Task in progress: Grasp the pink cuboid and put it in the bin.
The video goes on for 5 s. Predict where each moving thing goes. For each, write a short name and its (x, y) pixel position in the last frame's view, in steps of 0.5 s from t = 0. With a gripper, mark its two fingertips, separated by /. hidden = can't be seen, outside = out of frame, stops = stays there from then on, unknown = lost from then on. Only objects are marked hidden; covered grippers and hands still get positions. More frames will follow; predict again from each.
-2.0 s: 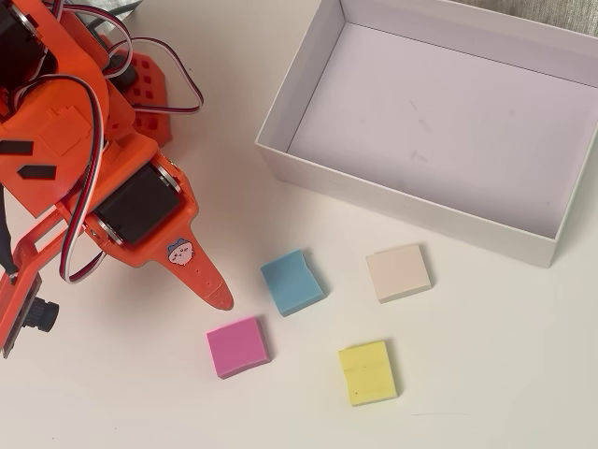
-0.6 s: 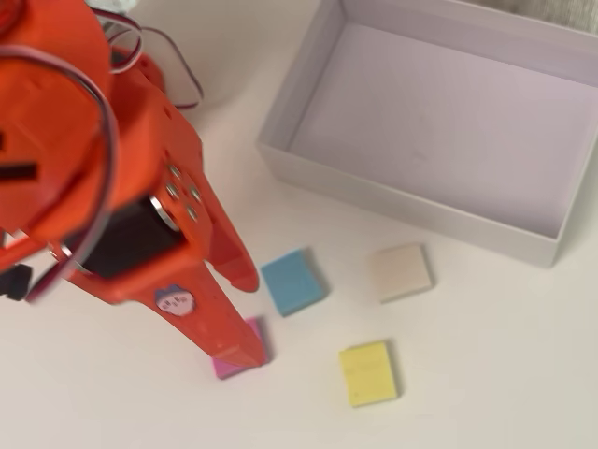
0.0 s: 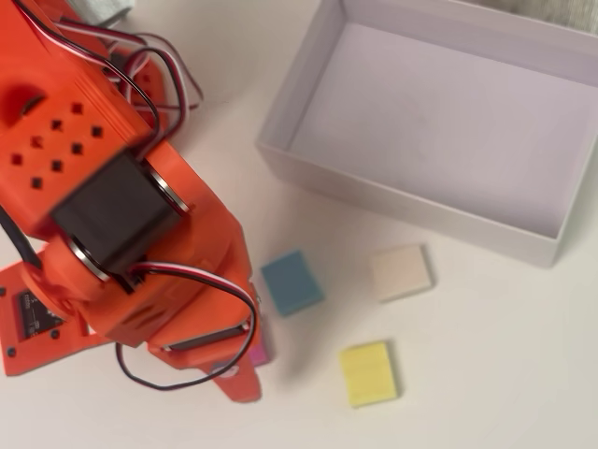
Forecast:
pink cuboid: (238, 348) (238, 348) (239, 349) (280, 394) (392, 0) (430, 101) (460, 182) stops
gripper: (229, 281)/(246, 375) (219, 294)/(241, 380) (234, 316)/(241, 343) (279, 388)/(292, 411) (390, 11)/outside (334, 94)/(424, 63) (406, 166)/(464, 120) (200, 325)/(209, 335) (203, 296)/(221, 318) (204, 282)/(204, 282) (208, 277)/(208, 277)

